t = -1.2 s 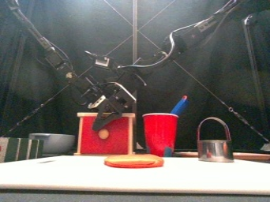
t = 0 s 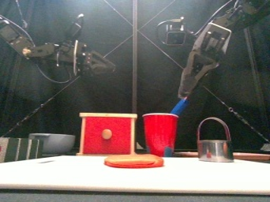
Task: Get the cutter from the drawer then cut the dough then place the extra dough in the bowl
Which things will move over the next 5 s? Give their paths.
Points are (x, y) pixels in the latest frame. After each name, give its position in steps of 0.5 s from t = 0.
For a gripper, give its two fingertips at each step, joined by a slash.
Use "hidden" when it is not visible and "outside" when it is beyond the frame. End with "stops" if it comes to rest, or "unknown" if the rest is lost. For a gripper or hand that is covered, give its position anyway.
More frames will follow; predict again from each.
metal round cutter with handle: (215, 144) (215, 144) (193, 130) (165, 111) (152, 114) (144, 124) (135, 133) (134, 135) stops
robot's left gripper: (109, 66)/(111, 61) (93, 62)/(90, 52) (91, 65)/(88, 55) (87, 72)/(85, 63) (84, 77)/(82, 69) (84, 77)/(82, 69) (83, 74)/(79, 64) (103, 82)/(93, 62) (113, 103)/(109, 93) (113, 113)/(110, 105) (114, 116)/(111, 110)
robot's right gripper: (184, 82)/(180, 93) (217, 106)/(205, 116) (218, 115)/(205, 121) (177, 86)/(174, 91) (137, 88)/(136, 95) (137, 93)/(135, 99) (144, 100)/(138, 110) (164, 87)/(153, 96) (159, 90)/(147, 99) (163, 102)/(148, 109) (157, 103)/(145, 111)

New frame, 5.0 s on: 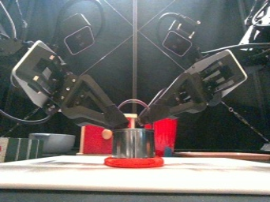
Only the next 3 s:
metal round cutter with handle: (133, 135) (133, 137) (133, 142) (133, 142) (132, 142) (125, 140) (126, 139)
orange dough disc: (134, 161) (134, 162) (134, 163) (133, 163) (133, 164) (124, 160) (126, 160)
robot's left gripper: (114, 116)/(111, 110) (110, 125)/(108, 122) (105, 145)/(103, 145) (93, 161)/(89, 161) (94, 161)/(91, 162) (118, 128)/(114, 124) (106, 102)/(99, 92)
robot's right gripper: (157, 103)/(145, 111) (155, 115)/(151, 117) (159, 135)/(156, 136) (155, 133)/(152, 135) (152, 131)/(149, 133) (139, 119)/(134, 126) (143, 103)/(139, 114)

